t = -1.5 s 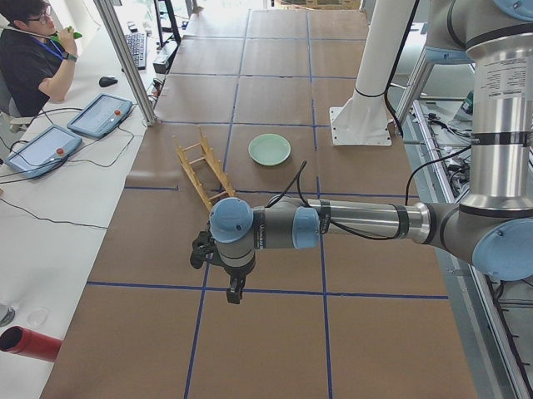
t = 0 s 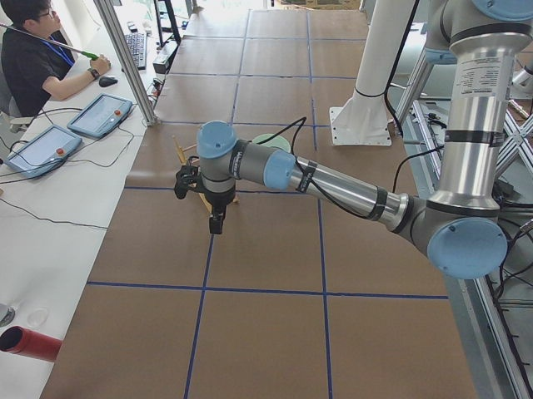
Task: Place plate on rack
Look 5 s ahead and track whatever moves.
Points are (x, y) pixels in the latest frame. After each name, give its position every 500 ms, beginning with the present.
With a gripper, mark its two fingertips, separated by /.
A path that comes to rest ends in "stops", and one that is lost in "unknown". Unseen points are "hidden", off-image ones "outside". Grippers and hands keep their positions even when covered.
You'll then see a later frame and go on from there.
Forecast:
light green plate: (269, 150) (269, 150) (269, 150) (269, 150) (269, 150) (269, 150) (264, 141) (255, 125) (243, 108) (209, 83) (185, 92)
robot's left gripper: (219, 232)/(225, 206) (219, 171)/(220, 151) (234, 137)/(230, 120) (249, 133)/(244, 120) (258, 139)/(253, 128) (261, 142)/(257, 134) (261, 138)/(260, 135) (259, 127)/(259, 126) (240, 87)/(240, 87) (210, 53)/(210, 52) (182, 65)/(182, 65)

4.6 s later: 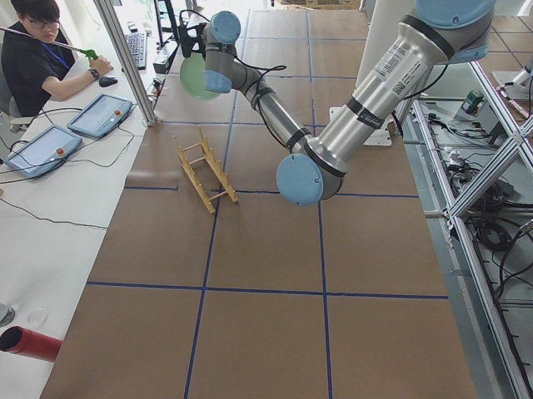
light green plate: (202, 76) (180, 97) (181, 109) (184, 121) (187, 132) (188, 134) stops
robot's left gripper: (202, 51)/(202, 50) (180, 71)/(180, 71) (175, 88)/(175, 87) (180, 96)/(179, 96) (186, 108)/(186, 108) (193, 114)/(192, 113) (193, 127)/(187, 106) (205, 164)/(201, 139) (208, 226)/(212, 200) (204, 268)/(214, 243) (206, 289)/(218, 262)

